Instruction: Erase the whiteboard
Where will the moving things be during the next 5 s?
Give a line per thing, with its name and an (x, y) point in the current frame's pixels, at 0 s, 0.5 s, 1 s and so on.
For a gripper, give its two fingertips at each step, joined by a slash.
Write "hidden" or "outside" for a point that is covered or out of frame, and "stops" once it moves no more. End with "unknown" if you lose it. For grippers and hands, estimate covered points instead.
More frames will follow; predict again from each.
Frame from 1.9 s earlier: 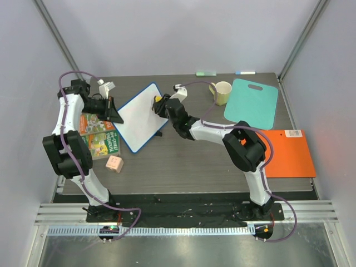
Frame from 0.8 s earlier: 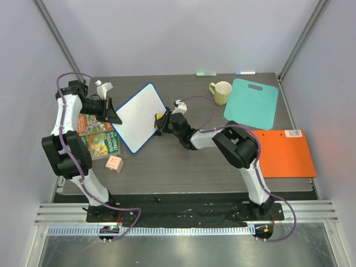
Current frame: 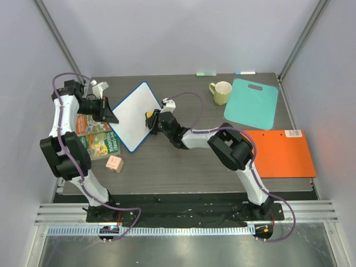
yellow eraser: (149, 118) (142, 128) (136, 137) (140, 136) (150, 112) (152, 88) (155, 86) (160, 97) (155, 99) (140, 91) (140, 89)
robot's right gripper: (147, 121)/(151, 121) (143, 128)/(147, 128) (135, 138)/(138, 138) (136, 140)/(139, 139) (151, 111)/(155, 111) (154, 93)/(158, 95) (151, 85)/(155, 87) (159, 102)/(163, 104) (157, 103)/(160, 104) (132, 91)/(136, 92) (139, 92)/(142, 94)

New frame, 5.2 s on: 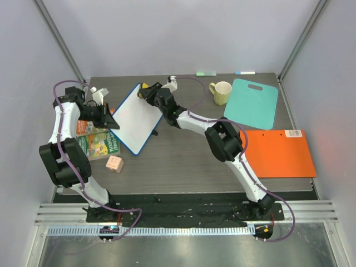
yellow eraser: (143, 90) (146, 91) (146, 89) (145, 85) (142, 92) (137, 103) (143, 114) (150, 110) (158, 107) (160, 116) (156, 118)
robot's right gripper: (141, 92)/(144, 94) (146, 93)/(149, 96) (144, 90)/(147, 93) (143, 86)/(146, 89) (140, 93)/(143, 95) (134, 108)/(138, 109) (144, 115)/(147, 116) (152, 104)/(155, 106) (156, 109)/(160, 110) (158, 117)/(162, 119) (154, 122)/(158, 123)

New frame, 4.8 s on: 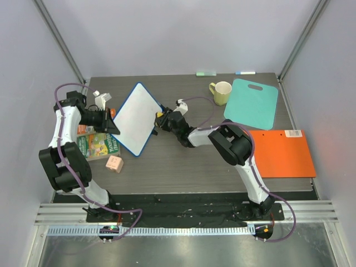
blue-framed whiteboard: (137, 119) (136, 117) (134, 116) (134, 113) (137, 112) (135, 117) (133, 111) (132, 95) (142, 98) (145, 100) (146, 102)
yellow eraser: (158, 118) (153, 117) (147, 115) (150, 115) (181, 139) (193, 152) (193, 152) (190, 151) (189, 151) (186, 152) (185, 152)
robot's left gripper: (120, 132)/(121, 132) (120, 132)/(120, 132) (118, 131)/(119, 131) (118, 129)/(119, 129) (120, 123)/(120, 123) (118, 112)/(118, 112) (115, 104)/(115, 104) (111, 93)/(111, 92) (124, 95)/(124, 95) (126, 96)/(126, 96) (127, 99)/(128, 99)
robot's right gripper: (156, 120)/(160, 121) (152, 123)/(156, 124) (145, 117)/(149, 118) (147, 118)/(151, 119) (181, 132)/(186, 132) (194, 155)/(199, 156) (192, 154)/(196, 155) (190, 153)/(194, 154) (188, 153)/(193, 154) (185, 154)/(190, 154) (185, 154)/(190, 154)

